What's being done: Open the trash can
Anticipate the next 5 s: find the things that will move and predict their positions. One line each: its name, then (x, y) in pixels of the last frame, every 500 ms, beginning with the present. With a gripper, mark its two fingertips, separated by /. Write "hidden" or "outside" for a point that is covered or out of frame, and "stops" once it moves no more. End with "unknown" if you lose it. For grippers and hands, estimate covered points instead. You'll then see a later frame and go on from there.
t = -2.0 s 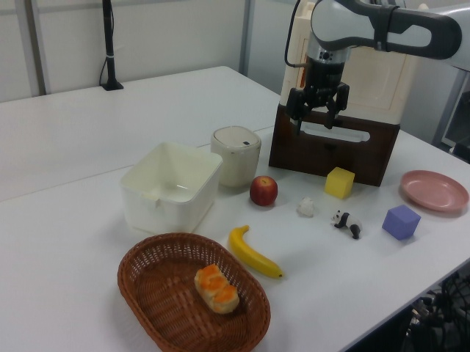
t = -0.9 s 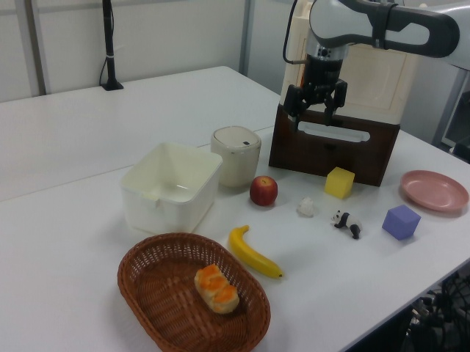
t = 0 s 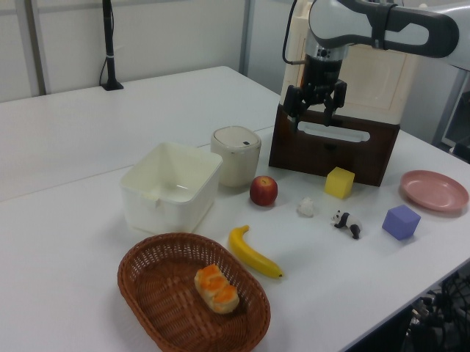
gripper: (324, 125)/(294, 131) (322, 127)/(294, 132) (309, 135)/(306, 136) (300, 129)/(300, 129) (272, 123)/(271, 123) (256, 123)/(256, 123) (252, 127)/(252, 127) (249, 137)/(248, 137) stops

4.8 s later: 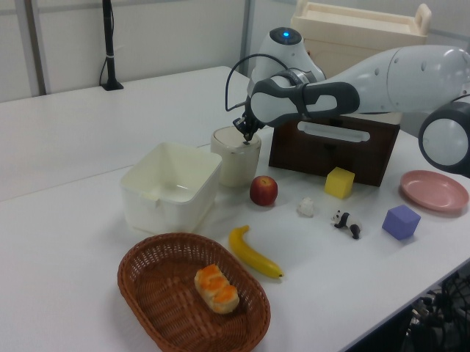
gripper: (248, 138)/(247, 139) (249, 140)/(248, 140) (249, 140)/(249, 140) (249, 140)/(249, 140) (249, 138)/(248, 138) (250, 118)/(250, 118) (250, 122)/(250, 122) (249, 132)/(248, 132) (249, 137)/(248, 137) stops

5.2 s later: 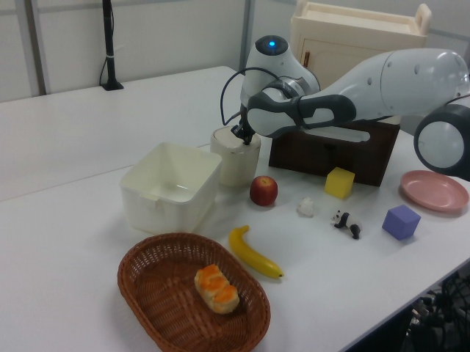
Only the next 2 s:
cream trash can lid: (234, 138) (229, 120) (228, 114) stops
gripper: (247, 141)/(247, 141) (247, 128)/(247, 128) (265, 116)/(264, 116) (308, 122)/(285, 128) (329, 98)/(298, 103)

